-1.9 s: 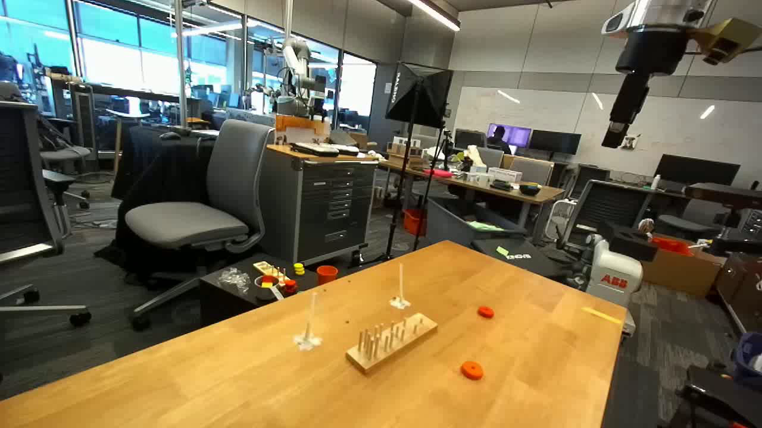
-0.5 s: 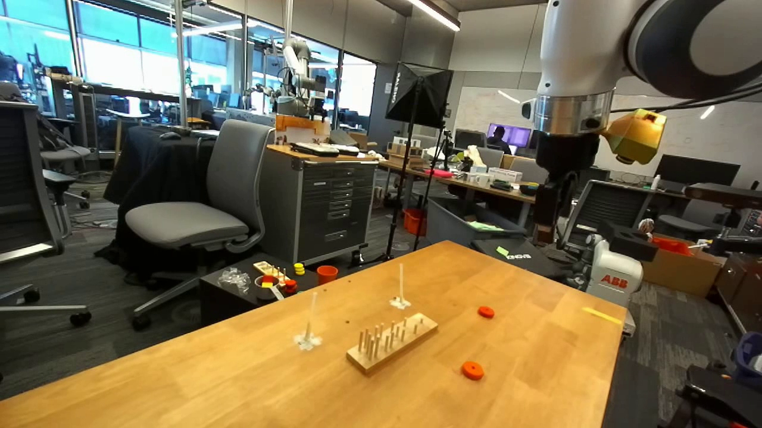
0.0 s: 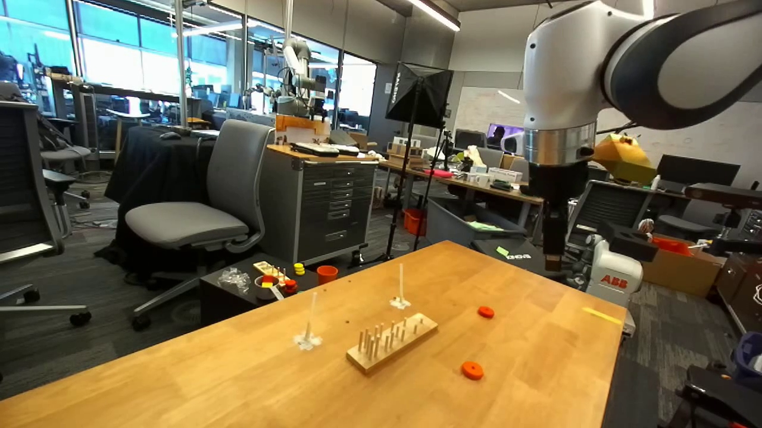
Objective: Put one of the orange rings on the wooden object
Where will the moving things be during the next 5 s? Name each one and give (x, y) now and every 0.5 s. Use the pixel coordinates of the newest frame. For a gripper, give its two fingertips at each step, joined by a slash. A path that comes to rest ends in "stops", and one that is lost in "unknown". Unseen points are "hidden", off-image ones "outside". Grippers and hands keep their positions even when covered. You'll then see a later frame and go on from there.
gripper: (553, 239)/(552, 267) (540, 272)/(555, 298) (538, 278)/(552, 303) (513, 325)/(521, 348) (495, 340)/(491, 359) (489, 354)/(479, 377) (485, 355)/(473, 378) (482, 358)/(470, 382) (483, 362)/(472, 385) (480, 362)/(474, 373) (475, 356)/(469, 366)

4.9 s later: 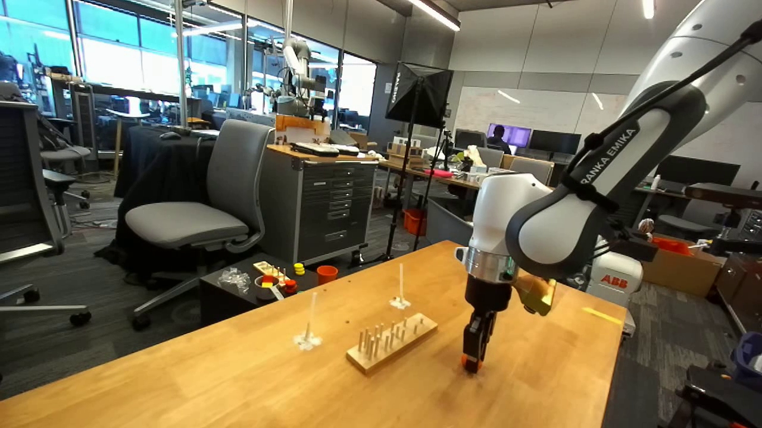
orange ring: (472, 363) (459, 337) (446, 315) (438, 314) (430, 315) (427, 319) (424, 323) (420, 322) stops
gripper: (477, 360)/(471, 371) (464, 335)/(458, 344) (454, 314)/(446, 321) (442, 308)/(433, 314) (437, 315)/(427, 321) (432, 316)/(421, 321) (431, 324)/(420, 330) (428, 323)/(417, 328) stops

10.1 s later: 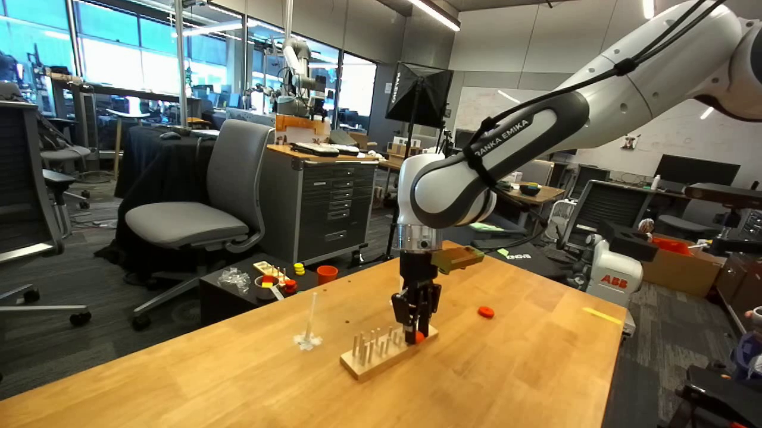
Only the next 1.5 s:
gripper: (423, 336)/(412, 343) (430, 329)/(408, 342) (445, 292)/(424, 304) (429, 248)/(405, 252)

